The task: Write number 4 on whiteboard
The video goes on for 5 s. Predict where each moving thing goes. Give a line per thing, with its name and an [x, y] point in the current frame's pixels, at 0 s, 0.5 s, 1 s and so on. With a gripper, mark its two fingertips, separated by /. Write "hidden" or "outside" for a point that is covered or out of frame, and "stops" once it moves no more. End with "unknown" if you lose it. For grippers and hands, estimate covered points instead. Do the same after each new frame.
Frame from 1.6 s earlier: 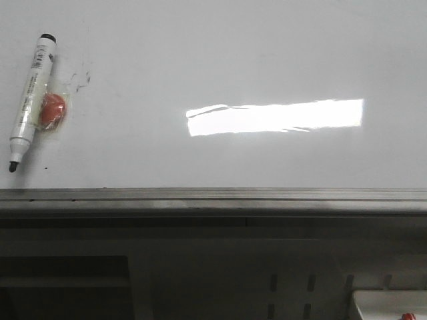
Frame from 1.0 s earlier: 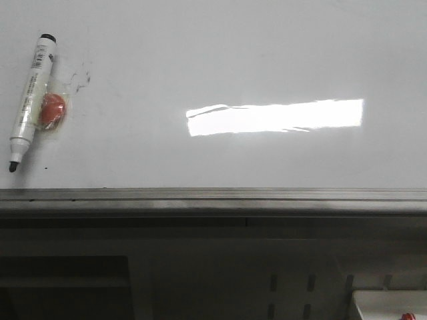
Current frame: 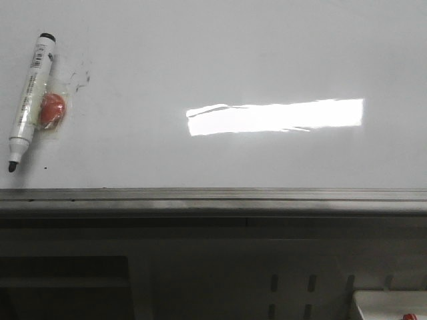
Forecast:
white marker with red magnet: [34, 101] [34, 101] [34, 101] [34, 101] [43, 76] [51, 50] [70, 32] [85, 40] [86, 42] [86, 24] [114, 0]
robot's left gripper: outside outside outside [5, 92]/[37, 94] [42, 134]/[53, 134] [49, 95]/[56, 98] [72, 58]/[77, 68] [84, 70]/[88, 83] [84, 73]/[88, 85] [26, 38]/[49, 64] outside

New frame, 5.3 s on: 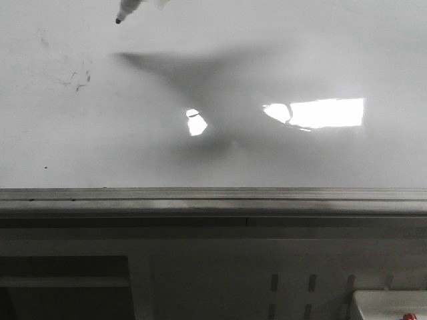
white marker with red magnet: [153, 0] [151, 32] [177, 43] [201, 23] [173, 49] [153, 95] [61, 43] [63, 41] [59, 81] [59, 105] [61, 105]
robot's left gripper: outside outside outside outside outside outside [49, 51]/[73, 80] [73, 61]/[79, 71] [43, 83]/[52, 81] [80, 128]/[90, 124] [68, 115]/[100, 102]
robot's right gripper: outside outside [229, 23]/[239, 22] outside [197, 11]/[206, 11] [171, 59]/[181, 57] outside outside outside outside outside

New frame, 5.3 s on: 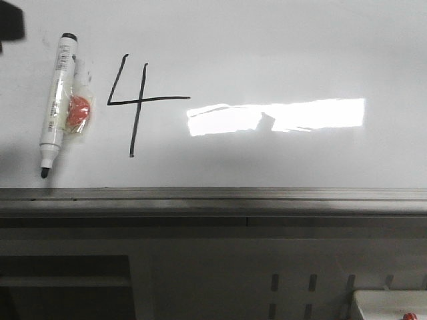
robot's left gripper: [13, 3]/outside outside stops

